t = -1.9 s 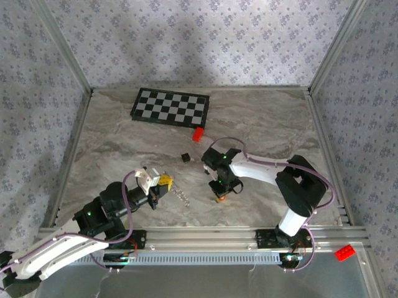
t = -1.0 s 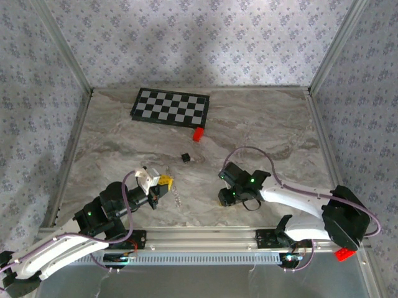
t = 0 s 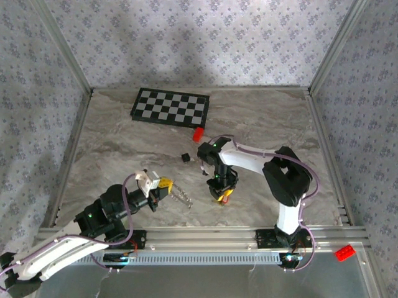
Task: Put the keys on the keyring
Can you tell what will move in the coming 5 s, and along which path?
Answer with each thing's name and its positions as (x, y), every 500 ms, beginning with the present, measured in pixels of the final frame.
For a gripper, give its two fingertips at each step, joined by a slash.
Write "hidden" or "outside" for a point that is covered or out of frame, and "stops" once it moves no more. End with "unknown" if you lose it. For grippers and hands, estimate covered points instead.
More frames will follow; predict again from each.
key with red tag: (224, 201) (224, 201) (224, 201) (224, 201) (224, 202) hidden hidden (240, 192) (240, 193) (240, 195) (241, 197)
robot's right gripper: (220, 199)/(226, 195) (221, 200)/(225, 197) (222, 200)/(225, 198) (222, 200)/(224, 198) (224, 199)/(224, 199) (225, 195)/(225, 195) (228, 194)/(228, 194) (235, 194)/(236, 194) (239, 198)/(239, 198) (234, 199)/(244, 197) (240, 189)/(251, 189)

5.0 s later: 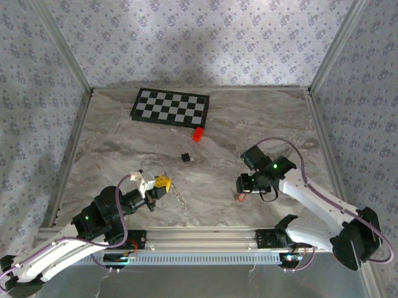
robot's right gripper: (240, 189)/(251, 189) (235, 194)/(244, 195) (235, 196)/(243, 196) (236, 198)/(241, 198) (236, 200)/(239, 200) (235, 201)/(238, 201) (237, 201)/(237, 201) (235, 201)/(235, 201) (232, 199)/(233, 199) (230, 198)/(239, 195) (235, 191)/(247, 190)

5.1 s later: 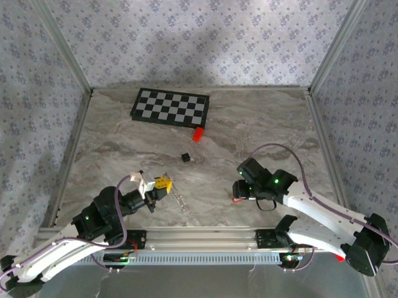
robot's right gripper: (236, 192)/(247, 192) (236, 201)/(244, 202) (234, 200)/(241, 200) (233, 197)/(238, 197) (232, 196)/(237, 196) (233, 198)/(238, 198) (233, 199)/(236, 199) (232, 200)/(235, 200) (232, 199)/(234, 199) (230, 199)/(232, 199) (228, 199)/(230, 199)

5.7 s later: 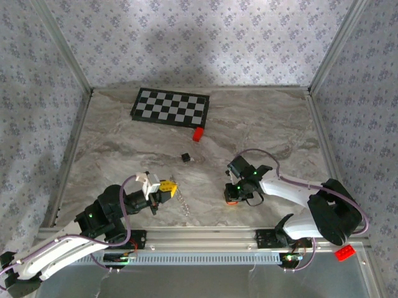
large metal keyring with small rings: (180, 196) (180, 196) (179, 195) (178, 194) (180, 202) (183, 206) stops
key with red tag: (231, 201) (223, 200) (215, 199) (206, 197) (199, 199) (194, 204) (193, 202) stops
robot's left gripper: (176, 185)/(176, 185) (176, 185)/(176, 185) (176, 186)/(176, 186) (174, 183)/(174, 183) (180, 196)/(180, 196) (182, 196)/(182, 196) (184, 194)/(184, 194) stops
robot's right gripper: (227, 199)/(229, 199) (227, 199)/(229, 199) (225, 193)/(225, 193) (207, 190)/(207, 190) (198, 192)/(198, 192) (195, 198)/(195, 198) stops

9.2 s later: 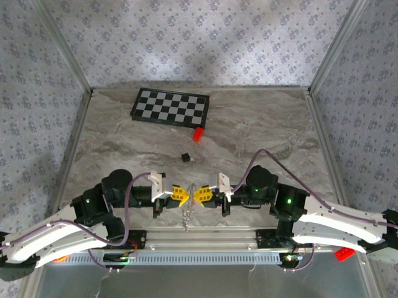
robot's right gripper: (194, 198)/(194, 197) (195, 198)/(195, 198) (196, 197)/(196, 197) (197, 198)/(197, 197) (197, 198)/(197, 197) (197, 197)/(197, 197) (198, 197)/(198, 196) (198, 201)/(198, 195) (203, 200)/(205, 189) (198, 194)/(199, 187) (193, 200)/(195, 189)

